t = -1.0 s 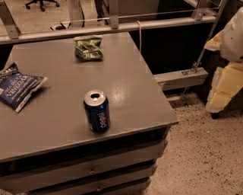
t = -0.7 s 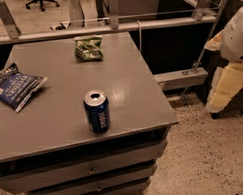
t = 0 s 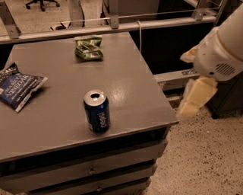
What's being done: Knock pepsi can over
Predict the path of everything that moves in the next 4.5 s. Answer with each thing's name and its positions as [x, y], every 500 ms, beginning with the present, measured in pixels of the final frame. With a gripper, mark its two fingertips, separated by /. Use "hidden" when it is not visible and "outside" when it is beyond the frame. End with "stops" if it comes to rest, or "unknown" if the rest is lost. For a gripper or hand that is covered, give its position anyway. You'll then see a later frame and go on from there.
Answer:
blue pepsi can: [97, 112] [97, 112] [97, 112] [96, 109] [95, 101] [94, 93] [92, 78] [91, 74] stops
robot gripper: [183, 117]/[182, 58] [140, 126]/[149, 70] [116, 126]/[131, 74] [102, 121]/[121, 72] [98, 109]/[119, 62] [95, 97]/[117, 53] [93, 80]/[115, 37] [98, 75]/[119, 31] [108, 75]/[128, 31] [127, 79]/[144, 36]

